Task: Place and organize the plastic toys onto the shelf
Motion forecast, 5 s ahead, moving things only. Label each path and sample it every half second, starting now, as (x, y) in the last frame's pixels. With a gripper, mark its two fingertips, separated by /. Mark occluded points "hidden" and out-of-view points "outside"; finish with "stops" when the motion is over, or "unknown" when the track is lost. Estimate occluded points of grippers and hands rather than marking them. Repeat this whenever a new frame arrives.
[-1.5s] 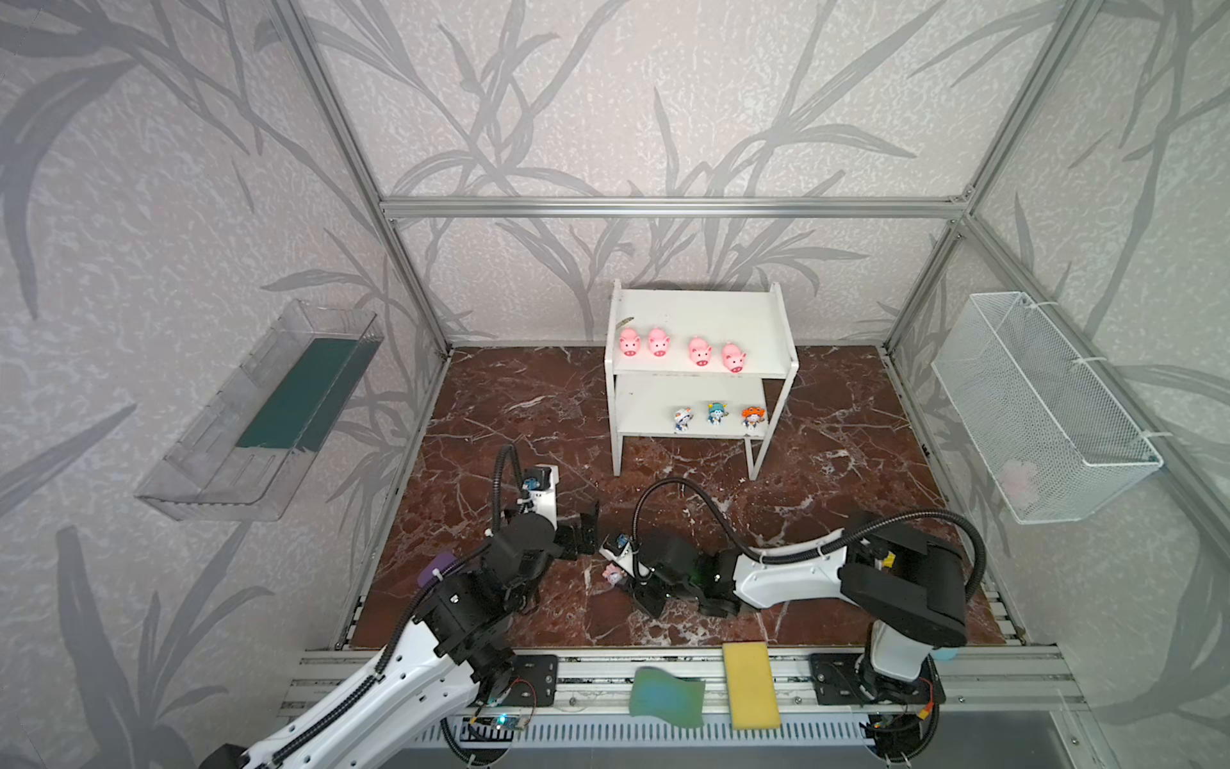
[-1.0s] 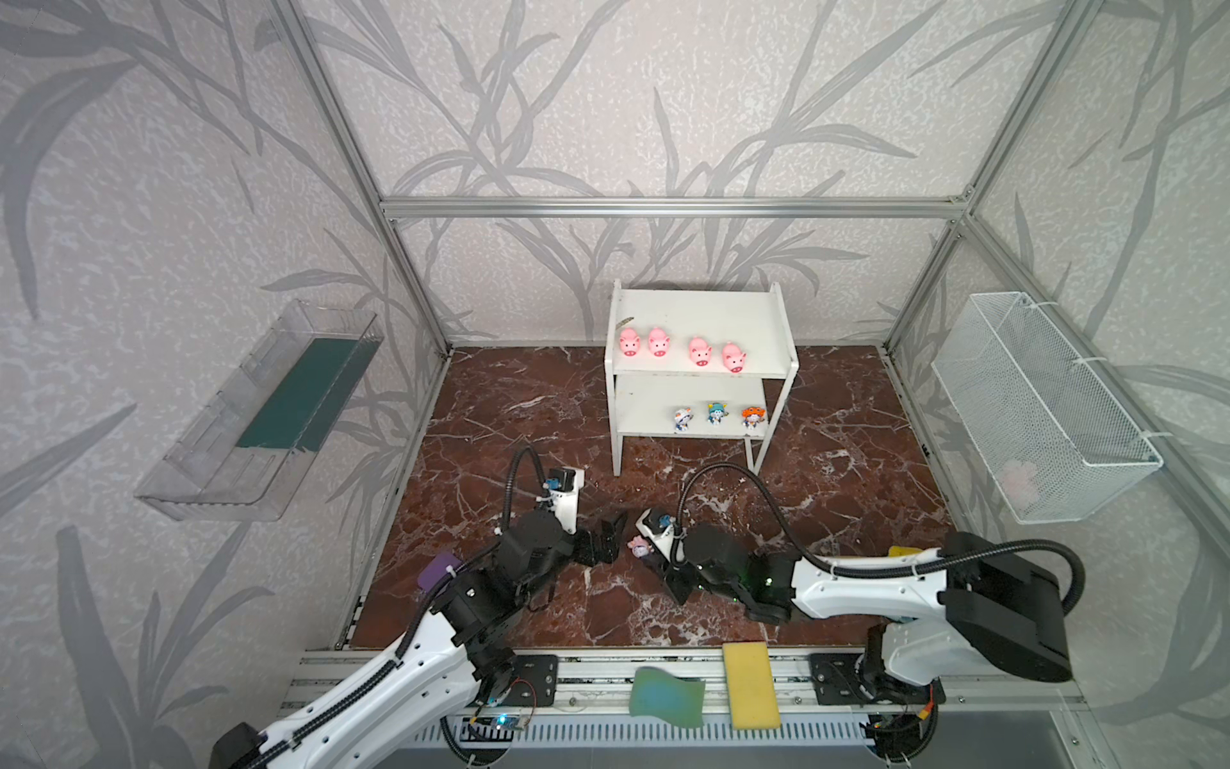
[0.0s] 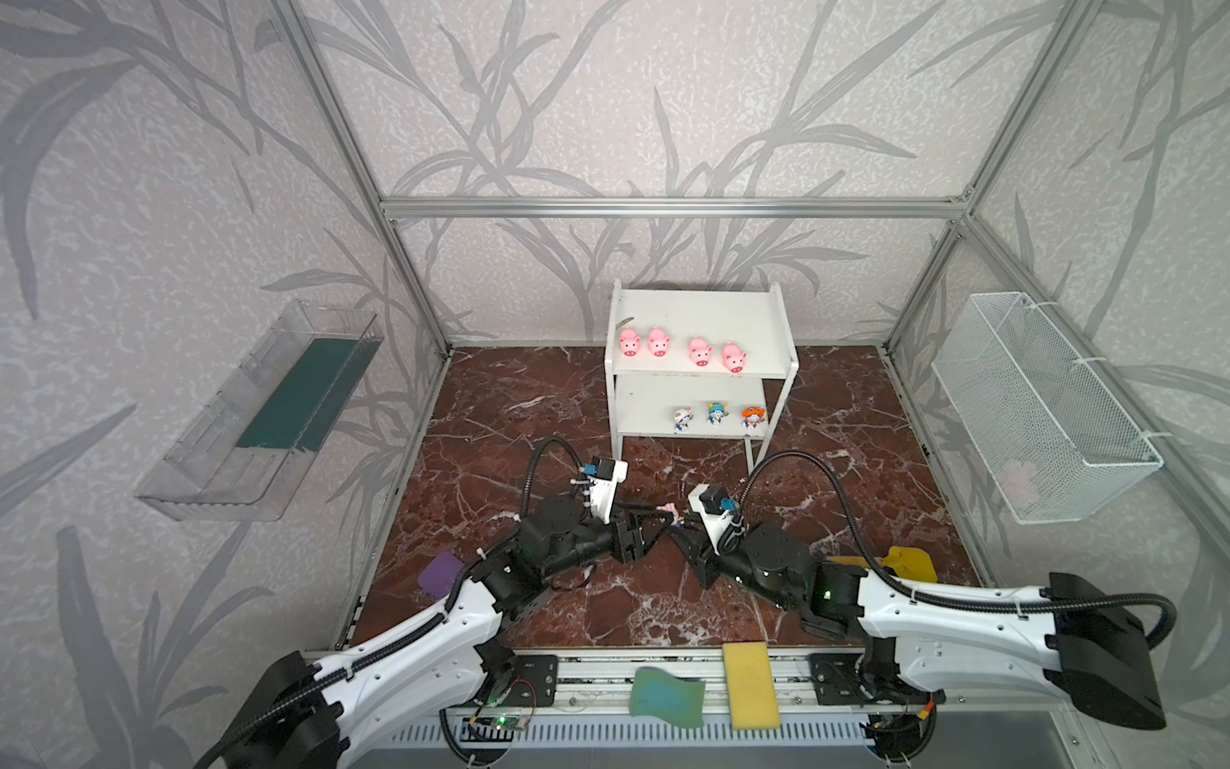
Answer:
pink-haired figurine: (671, 515) (671, 512) (671, 509) (655, 469) (657, 449) (655, 437) (654, 425) (652, 418) stops
robot's left gripper: (656, 510)/(672, 518) (669, 512)/(676, 516) (666, 506)/(673, 510) (648, 466)/(659, 471) (656, 443)/(666, 450) (657, 420)/(668, 426) (649, 413)/(660, 418) (647, 407)/(657, 412) (642, 405)/(662, 415) (631, 398)/(665, 413) (626, 399)/(652, 411)
robot's right gripper: (668, 526)/(675, 518) (667, 524)/(675, 517) (662, 531)/(680, 513) (694, 548)/(723, 517) (728, 560)/(762, 520) stops

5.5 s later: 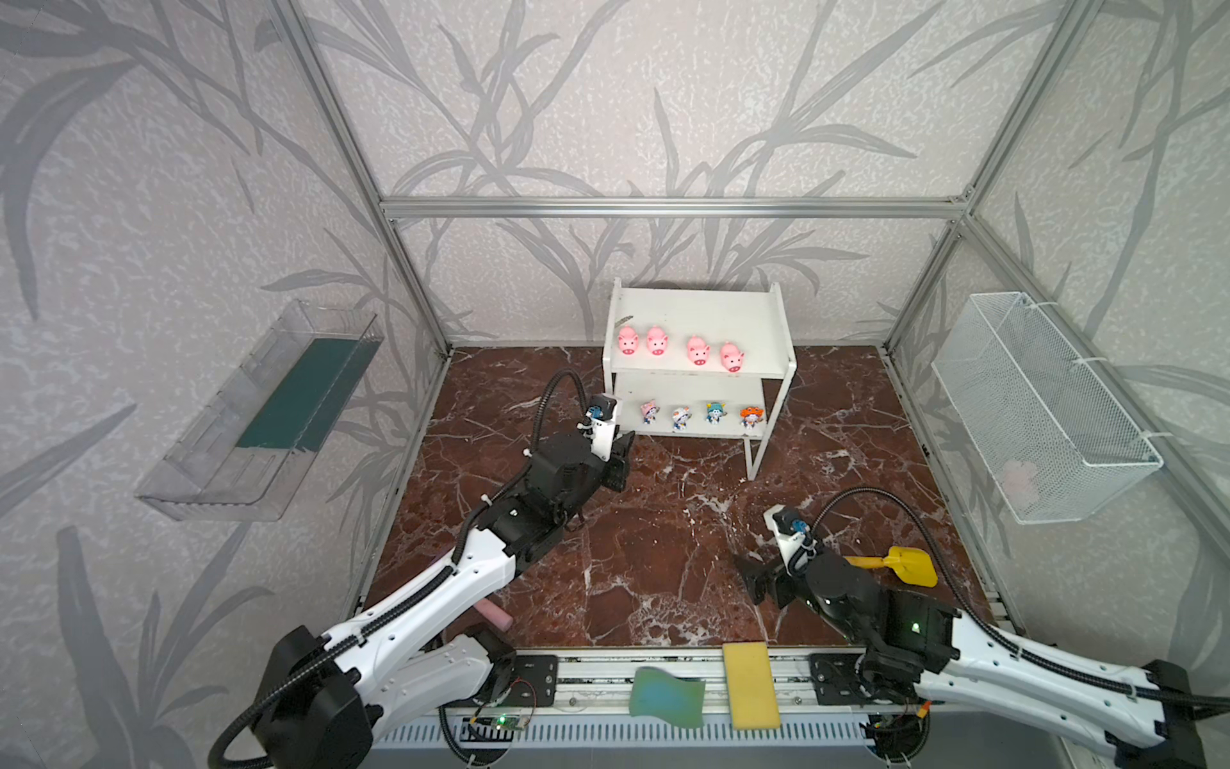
robot's left gripper: (620, 428)/(633, 433) (556, 437)/(597, 444) (500, 447)/(551, 441) (486, 449)/(534, 442) (475, 452)/(522, 443) stops
robot's right gripper: (734, 553)/(775, 526) (776, 491)/(824, 492) (800, 473)/(848, 478) (785, 456)/(829, 452) (784, 454)/(829, 448) stops

